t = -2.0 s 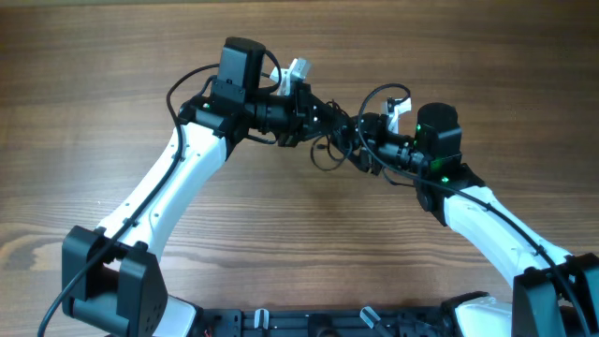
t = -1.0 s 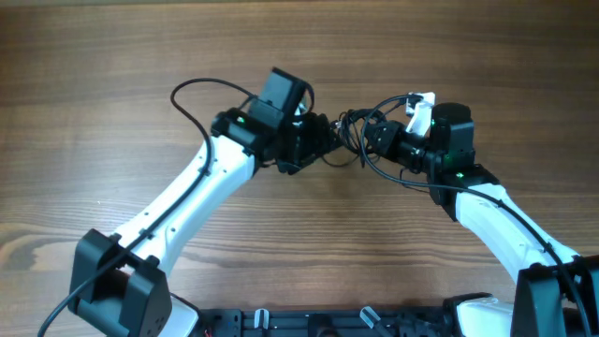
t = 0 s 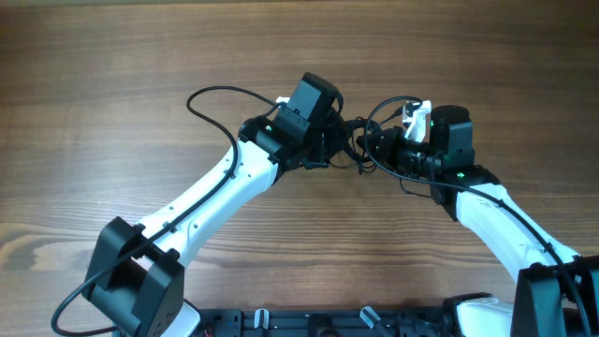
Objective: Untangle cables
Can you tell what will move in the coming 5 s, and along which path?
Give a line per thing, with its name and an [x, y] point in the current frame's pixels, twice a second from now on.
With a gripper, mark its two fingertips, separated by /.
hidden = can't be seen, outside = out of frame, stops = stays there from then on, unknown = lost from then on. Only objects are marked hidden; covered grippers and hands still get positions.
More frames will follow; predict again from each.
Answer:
tangled black cable bundle: [356, 142] [346, 137] [336, 131] [337, 126] [345, 121] [344, 128] [340, 138] [342, 146] [347, 152] [350, 155] [333, 144]
robot's left gripper: [345, 139]/[346, 139] [315, 134]/[316, 134] [313, 119]/[314, 118] [327, 120]/[328, 120] [336, 109]/[336, 108] [332, 108]/[332, 108] [327, 120]/[327, 120] [321, 124]/[322, 123] [339, 127]/[340, 127] [361, 146]/[361, 146] [321, 124]/[322, 124]
robot's right gripper: [359, 141]/[360, 142] [361, 143]/[383, 161] [348, 156]/[361, 161] [341, 155]/[352, 165] [348, 169]/[359, 178] [343, 175]/[343, 175] [344, 151]/[345, 151] [357, 142]/[357, 142] [359, 145]/[359, 145] [357, 146]/[360, 148] [367, 133]/[378, 144]

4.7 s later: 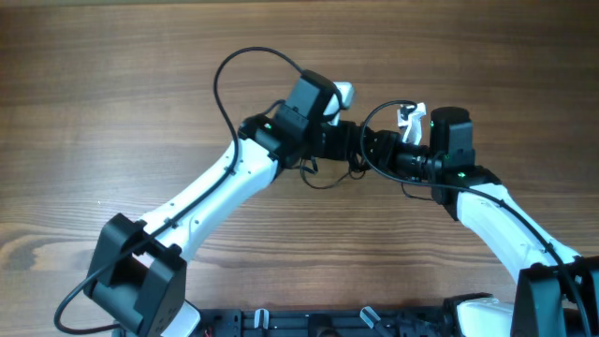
tangled black cable bundle: [350, 155] [322, 136] [324, 129] [323, 126] [312, 131] [344, 159] [353, 168] [358, 154] [352, 140] [321, 133] [335, 157]
robot's left gripper: [354, 141]/[355, 141] [299, 114]/[299, 113] [313, 120]/[313, 119] [309, 119]/[309, 118] [299, 117]/[299, 117] [344, 146]/[344, 146] [335, 138]/[365, 156] [334, 142]/[368, 129] [345, 139]/[350, 135] [312, 119]/[313, 118] [341, 141]/[341, 142]
robot's right gripper: [352, 143]/[362, 150] [369, 134]/[381, 143] [327, 142]/[354, 142] [352, 178]/[353, 178] [357, 161]/[387, 177] [356, 155]/[372, 159] [363, 162]/[365, 163] [371, 139]/[373, 141] [356, 134]/[357, 137] [361, 129]/[379, 149] [350, 140]/[367, 131]

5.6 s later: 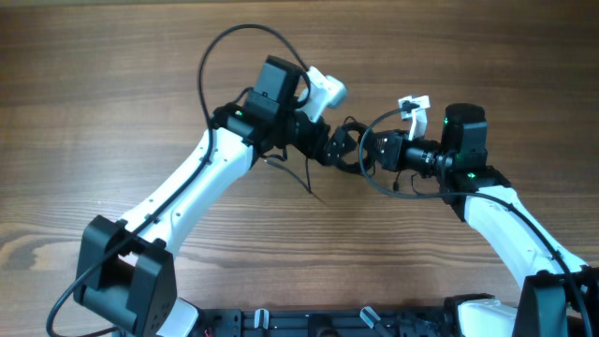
tangled black cable bundle: [346, 154] [358, 145] [360, 146] [359, 145] [350, 129] [340, 114] [334, 100] [338, 97] [335, 95] [339, 100] [348, 110]
robot's left gripper: [324, 122]/[355, 145] [330, 139]/[361, 135] [319, 144]/[349, 130] [315, 138]/[341, 115] [346, 144]/[360, 132] [331, 126]/[332, 125] [327, 101]/[327, 100] [327, 96]/[327, 95] [312, 89]/[313, 88] [332, 89]/[333, 88] [324, 85]/[325, 84]
robot's right gripper: [362, 138]/[363, 138] [370, 132]/[371, 133] [372, 135]/[373, 136] [381, 138]/[382, 139] [369, 136]/[370, 137] [356, 125]/[371, 141] [336, 134]/[362, 126] [325, 138]/[359, 127] [337, 129]/[376, 108] [349, 113]/[352, 111] [352, 148]/[352, 148]

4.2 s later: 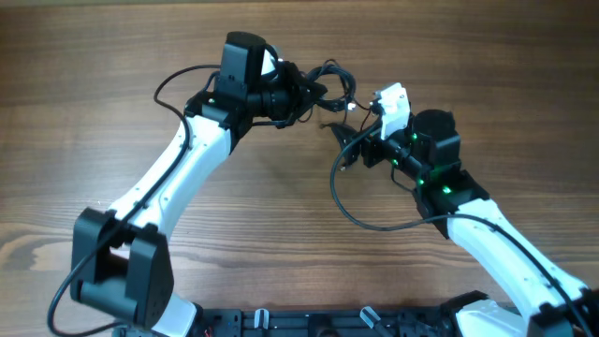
tangled black cable bundle: [333, 94] [343, 104] [352, 114] [371, 128] [374, 133] [379, 137] [374, 134] [368, 131] [370, 130] [370, 129] [363, 129]
robot's left gripper: [325, 92]/[325, 91] [329, 86]/[329, 86] [337, 92]/[338, 92] [368, 113]/[369, 114] [367, 113]/[368, 114] [373, 126]/[373, 127] [360, 114]/[360, 115] [349, 117]/[350, 118] [357, 113]/[358, 114] [369, 127]/[369, 128] [357, 124]/[357, 124]
robot's right gripper: [334, 125]/[372, 103] [344, 125]/[344, 125] [355, 148]/[355, 148] [363, 155]/[363, 155] [378, 158]/[378, 158] [380, 149]/[380, 149] [372, 159]/[372, 159] [379, 141]/[379, 141] [377, 150]/[377, 150] [378, 140]/[378, 140] [364, 146]/[386, 152]

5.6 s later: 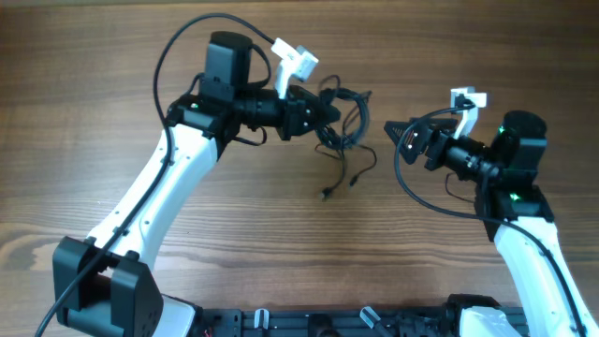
tangled black cable bundle: [343, 126] [359, 139] [355, 136] [353, 139] [355, 143] [361, 148] [380, 150] [382, 147] [389, 150] [376, 146] [361, 145]
robot's left gripper: [340, 116]/[340, 116] [354, 126]/[355, 127] [349, 124]/[349, 124] [353, 129]/[353, 129] [348, 134]/[348, 134] [359, 145]/[359, 145] [374, 149]/[374, 150] [389, 161]/[389, 162] [394, 168]/[394, 169] [364, 149]/[364, 149] [309, 119]/[310, 119]
robot's right gripper: [386, 125]/[409, 119] [369, 134]/[380, 124] [370, 141]/[374, 122] [357, 136]/[359, 113] [371, 94]/[372, 94] [380, 109]/[381, 109] [373, 105]/[373, 105] [386, 94]/[386, 94] [451, 99]/[451, 99] [462, 119]/[463, 119] [488, 129]/[491, 141]

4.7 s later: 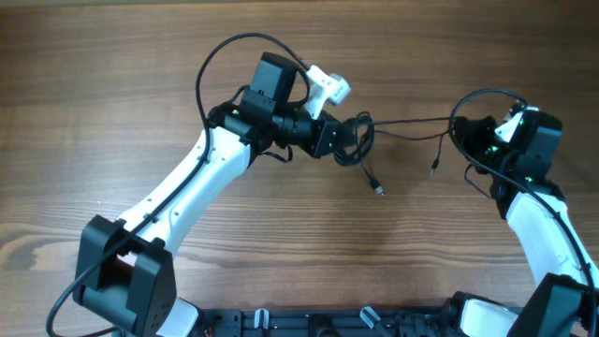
tangled black cable bundle: [365, 140] [358, 149] [351, 157] [344, 165] [356, 173] [360, 175] [363, 178] [370, 158] [373, 142] [369, 147] [371, 150]
robot's left gripper: [352, 138]/[353, 138] [309, 108]/[310, 107] [340, 90]/[341, 90] [340, 148]/[341, 148] [361, 161]/[362, 162] [342, 149]/[342, 149] [364, 164]/[364, 165] [322, 125]/[349, 134] [334, 147]/[372, 127] [343, 146]/[355, 118] [354, 135]/[358, 124]
robot's right gripper: [460, 124]/[461, 124] [472, 117]/[481, 145] [399, 126]/[412, 137] [380, 142]/[392, 130] [369, 148]/[377, 135] [378, 152]/[384, 134] [368, 154]/[368, 146] [375, 129]/[375, 129] [376, 117]/[376, 118] [368, 119]/[368, 120] [368, 120]/[369, 121]

